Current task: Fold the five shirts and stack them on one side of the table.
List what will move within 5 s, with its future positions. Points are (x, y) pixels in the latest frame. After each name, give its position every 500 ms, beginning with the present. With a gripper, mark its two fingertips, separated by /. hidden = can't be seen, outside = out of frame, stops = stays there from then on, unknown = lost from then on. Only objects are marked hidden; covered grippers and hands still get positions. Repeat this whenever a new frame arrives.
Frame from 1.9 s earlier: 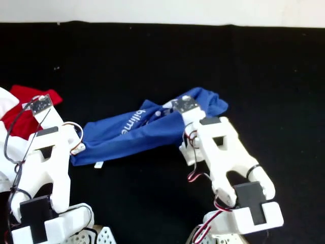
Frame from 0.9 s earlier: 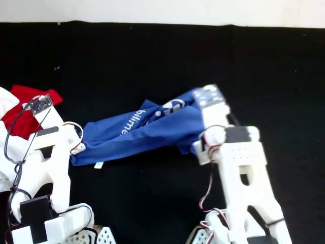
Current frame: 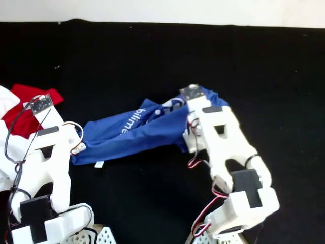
blue printed T-shirt: (151, 129) (152, 128) (151, 122) (161, 107) (166, 97) (167, 108) (164, 127) (165, 160) (165, 104) (161, 95) (159, 111)
left gripper: (73, 156)/(68, 155) (73, 156)/(68, 155) (58, 135)/(53, 134) (40, 97)/(34, 97) (19, 72)/(12, 74) (10, 67)/(2, 70) (1, 99)/(0, 102) (2, 104)/(0, 107) (37, 63)/(30, 64) (44, 61)/(38, 62) (57, 88)/(51, 88)
right gripper: (192, 145)/(198, 143) (209, 140)/(215, 139) (222, 134)/(228, 132) (259, 96)/(267, 94) (301, 63)/(310, 62) (318, 64)/(324, 64) (322, 137)/(324, 139) (316, 143)/(324, 143) (289, 20)/(298, 20) (269, 19)/(277, 19) (243, 53)/(250, 53)

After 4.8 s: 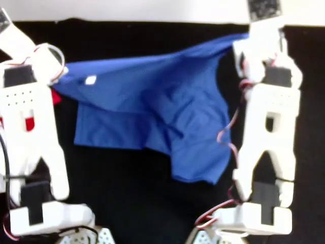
blue printed T-shirt: (158, 107) (160, 117) (166, 123) (164, 125) (163, 127) (162, 129) (161, 129) (159, 130) (165, 117) (171, 105) (179, 109)
left gripper: (53, 81)/(48, 81) (62, 99)/(57, 99) (84, 134)/(79, 134) (90, 148)/(78, 146) (97, 162)/(77, 158) (100, 171)/(75, 165) (99, 171)/(74, 166) (87, 167)/(81, 165) (78, 126)/(71, 125) (67, 91)/(59, 91) (47, 94)/(36, 95)
right gripper: (245, 42)/(251, 41) (240, 70)/(247, 70) (242, 108)/(248, 108) (241, 119)/(247, 119) (241, 130)/(247, 130) (241, 136)/(247, 136) (241, 136)/(247, 136) (241, 131)/(247, 131) (269, 90)/(276, 90) (300, 53)/(308, 52) outside

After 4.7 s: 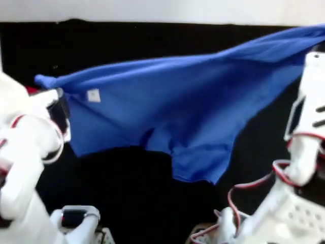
blue printed T-shirt: (174, 103) (183, 113) (178, 145) (178, 119) (172, 102) (169, 111) (169, 125) (169, 131) (169, 134) stops
left gripper: (59, 89)/(49, 90) (40, 98)/(26, 98) (27, 117)/(13, 116) (60, 81)/(50, 82) (77, 54)/(70, 54) (90, 65)/(83, 65) (94, 99)/(88, 99) (92, 129)/(86, 128) (90, 141)/(84, 140) (90, 142)/(84, 141) (96, 136)/(77, 133)
right gripper: (317, 46)/(324, 46) outside outside (312, 32)/(321, 32) (285, 12)/(293, 12) (253, 40)/(260, 40) (236, 86)/(242, 86) (231, 128)/(237, 128) (229, 164)/(235, 164) (227, 179)/(234, 179) (230, 171)/(245, 166)

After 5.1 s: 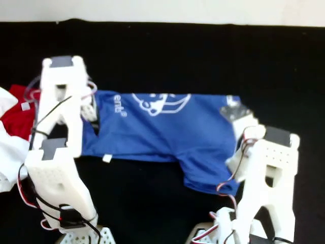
left gripper: (97, 135)/(75, 131) (93, 95)/(76, 95) (90, 102)/(81, 102) (85, 96)/(78, 95) (87, 115)/(80, 114) (90, 150)/(83, 148) (84, 152)/(78, 150) stops
right gripper: (231, 169)/(247, 163) (225, 115)/(244, 110) (222, 111)/(231, 109) (233, 103)/(241, 101) (241, 106)/(248, 105) (229, 134)/(236, 132) (211, 169)/(218, 166) (208, 186)/(214, 181) (203, 184)/(217, 174) (194, 197)/(208, 184) (197, 189)/(203, 184)

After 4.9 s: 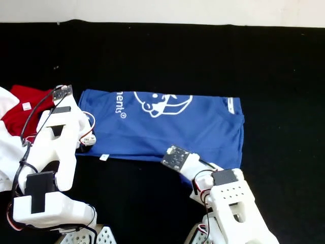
blue printed T-shirt: (167, 136) (164, 132) (161, 127) (159, 126) (159, 126) (159, 126) (159, 126) (159, 126) (159, 126) (159, 126) (154, 126)
left gripper: (84, 152)/(78, 150) (84, 152)/(78, 150) (84, 152)/(78, 150) (84, 152)/(78, 150) (84, 147)/(75, 147) (85, 136)/(67, 139) (85, 125)/(58, 131) (94, 125)/(58, 134) (91, 109)/(55, 119) (101, 125)/(66, 131) (87, 124)/(81, 124)
right gripper: (195, 195)/(201, 190) (205, 167)/(211, 163) (206, 130)/(212, 127) (212, 114)/(220, 110) (218, 122)/(228, 117) (217, 144)/(227, 140) (215, 166)/(225, 162) (216, 171)/(225, 167) (218, 161)/(228, 157) (218, 159)/(228, 156) (232, 172)/(242, 170)

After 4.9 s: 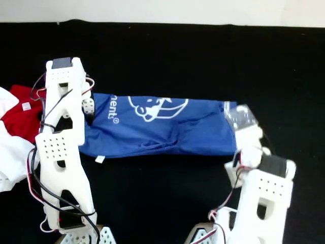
blue printed T-shirt: (156, 126) (149, 126) (172, 125) (186, 125) (187, 124) (187, 124) (188, 125) (189, 124) (191, 124) stops
left gripper: (90, 125)/(83, 125) (78, 120)/(72, 121) (153, 119)/(148, 117) (200, 114)/(195, 111) (195, 121)/(189, 117) (197, 139)/(191, 135) (208, 137)/(202, 133) (207, 138)/(202, 135) (221, 139)/(216, 136) (216, 143)/(211, 139) (219, 142)/(213, 138)
right gripper: (231, 169)/(241, 167) (237, 180)/(245, 180) (238, 180)/(246, 180) (238, 179)/(247, 179) (238, 179)/(247, 179) (238, 179)/(247, 179) (238, 179)/(247, 179) (242, 179)/(250, 180) (252, 179)/(259, 183) (255, 180)/(262, 185) (255, 180)/(262, 185)

